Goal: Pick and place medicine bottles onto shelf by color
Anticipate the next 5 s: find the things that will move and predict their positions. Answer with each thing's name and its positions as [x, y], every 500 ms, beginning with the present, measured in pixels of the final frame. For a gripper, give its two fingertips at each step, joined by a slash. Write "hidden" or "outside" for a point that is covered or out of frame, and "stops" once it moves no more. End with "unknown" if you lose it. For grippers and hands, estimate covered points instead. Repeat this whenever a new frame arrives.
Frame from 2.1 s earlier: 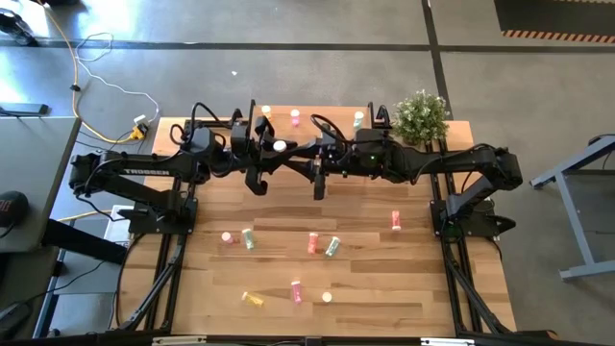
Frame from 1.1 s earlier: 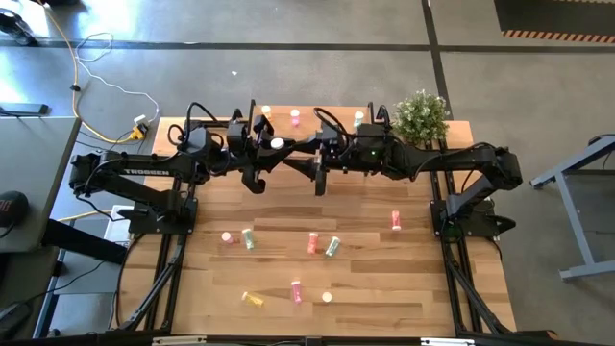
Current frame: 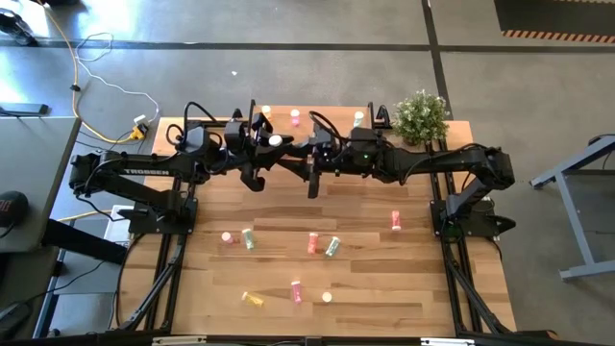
red bottle with white cap: [277, 144] [277, 144] [278, 144] [279, 144] [283, 141] [283, 141] [283, 141] [283, 142] [283, 142] [287, 144] [297, 150]
robot's left gripper: [294, 140]/[294, 145] [294, 140]/[294, 146] [297, 142]/[296, 149] [295, 138]/[294, 153] [292, 139]/[291, 153] [292, 142]/[292, 151] [292, 144]/[292, 150] [292, 143]/[292, 150] [292, 143]/[292, 149] [294, 144]/[294, 151] [304, 155]/[305, 162]
robot's right gripper: [278, 159]/[279, 151] [278, 158]/[279, 153] [278, 158]/[279, 153] [280, 155]/[281, 150] [281, 155]/[282, 150] [281, 156]/[282, 150] [281, 156]/[282, 151] [281, 156]/[283, 146] [285, 157]/[288, 147] [306, 159]/[309, 149] [330, 141]/[332, 130]

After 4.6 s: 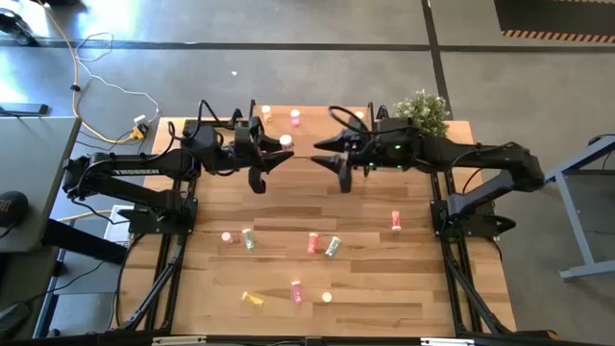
red bottle with white cap: [287, 144] [300, 151] [312, 159] [317, 159] [316, 155] [316, 153] [316, 151] [329, 131] [351, 108] [341, 112] [329, 119]
robot's left gripper: [294, 146]/[295, 152] [308, 157]/[308, 163] [320, 162]/[321, 168] [321, 157]/[322, 163] [321, 156]/[322, 162] [321, 156]/[322, 162] [320, 154]/[322, 162] [307, 134]/[311, 147] [295, 117]/[299, 130] [290, 108]/[296, 121] [290, 109]/[296, 122]
robot's right gripper: [313, 157]/[315, 146] [332, 137]/[334, 125] [336, 138]/[336, 126] [319, 155]/[318, 144] [313, 157]/[313, 146] [313, 155]/[313, 148] [312, 153]/[313, 147] [319, 136]/[320, 129] [349, 105]/[353, 98] [336, 113]/[339, 108] [322, 118]/[325, 113]

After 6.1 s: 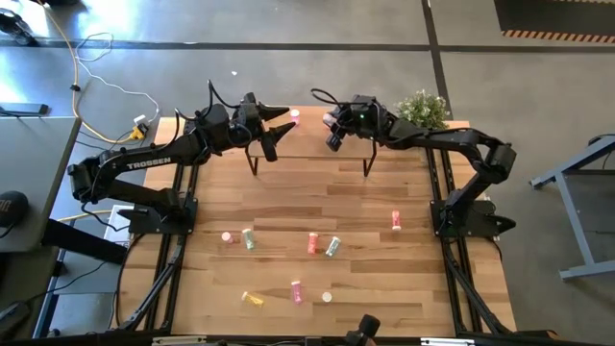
robot's left gripper: [290, 109]/[296, 122] [290, 109]/[296, 122] [290, 109]/[296, 122] [290, 109]/[296, 122] [292, 124]/[296, 136] [284, 155]/[288, 166] [260, 191]/[264, 202] [232, 213]/[235, 226] [223, 228]/[227, 240] stops
robot's right gripper: [323, 121]/[327, 116] [323, 122]/[328, 115] [323, 121]/[329, 113] [324, 115]/[330, 107] [327, 131]/[333, 123] [332, 165]/[338, 157] [335, 157]/[341, 150] stops

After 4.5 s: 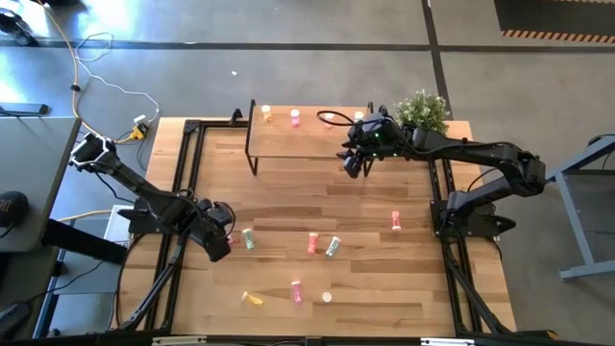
pink bottle with white cap: [228, 238] [228, 238] [228, 238] [231, 237] [245, 208] [256, 153] [272, 118] [288, 117] [291, 126] [293, 131] [294, 133]
robot's left gripper: [223, 229]/[228, 240] [225, 230]/[230, 240] [226, 233]/[229, 239] [229, 237]/[231, 243] [245, 202]/[248, 208] [255, 143]/[258, 150] [271, 111]/[275, 118] [289, 116]/[291, 123] [294, 131]/[295, 137] stops
robot's right gripper: [337, 154]/[342, 146] [337, 154]/[342, 146] [337, 154]/[342, 146] [337, 154]/[342, 146] [337, 154]/[342, 146] [338, 149]/[344, 143] [335, 137]/[342, 131] [341, 133]/[348, 127] stops

